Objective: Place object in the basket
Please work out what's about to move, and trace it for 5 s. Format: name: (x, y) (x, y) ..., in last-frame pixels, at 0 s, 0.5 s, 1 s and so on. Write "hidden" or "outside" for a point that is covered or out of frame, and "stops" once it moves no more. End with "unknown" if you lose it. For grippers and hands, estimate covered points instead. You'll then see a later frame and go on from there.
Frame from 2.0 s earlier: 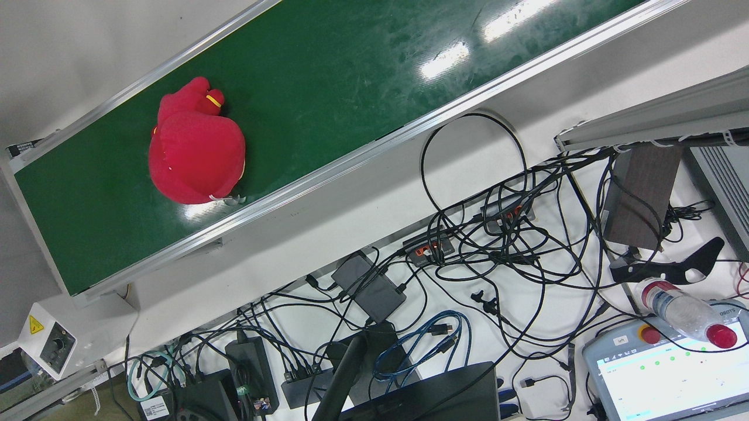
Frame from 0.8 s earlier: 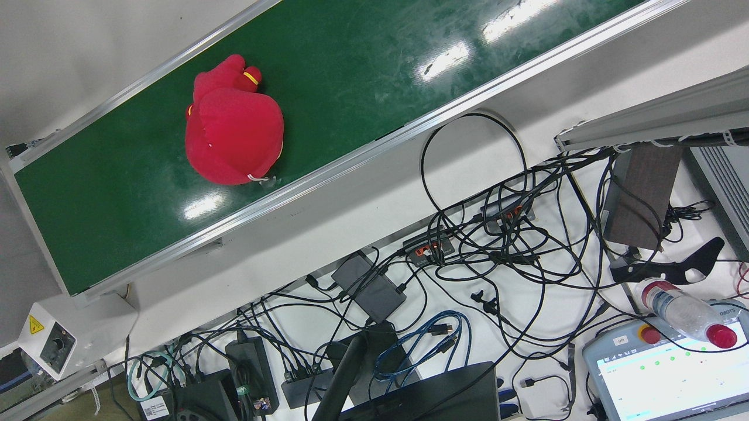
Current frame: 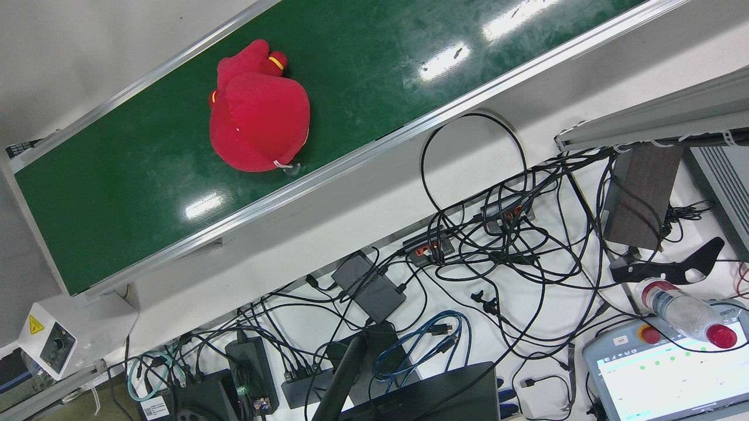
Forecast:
red plush toy: (260, 111) (276, 102) (293, 93) (310, 83) (328, 73) (346, 63) (363, 53) (381, 44) (400, 35) (420, 27) (439, 20)

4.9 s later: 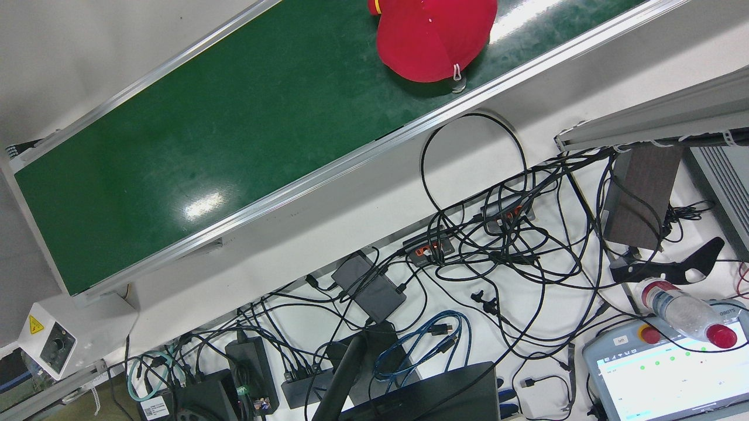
red plush toy: (435, 21) (455, 16) (475, 11) (494, 9) (512, 6) (530, 4) (548, 2) (566, 1) (576, 0) hidden hidden

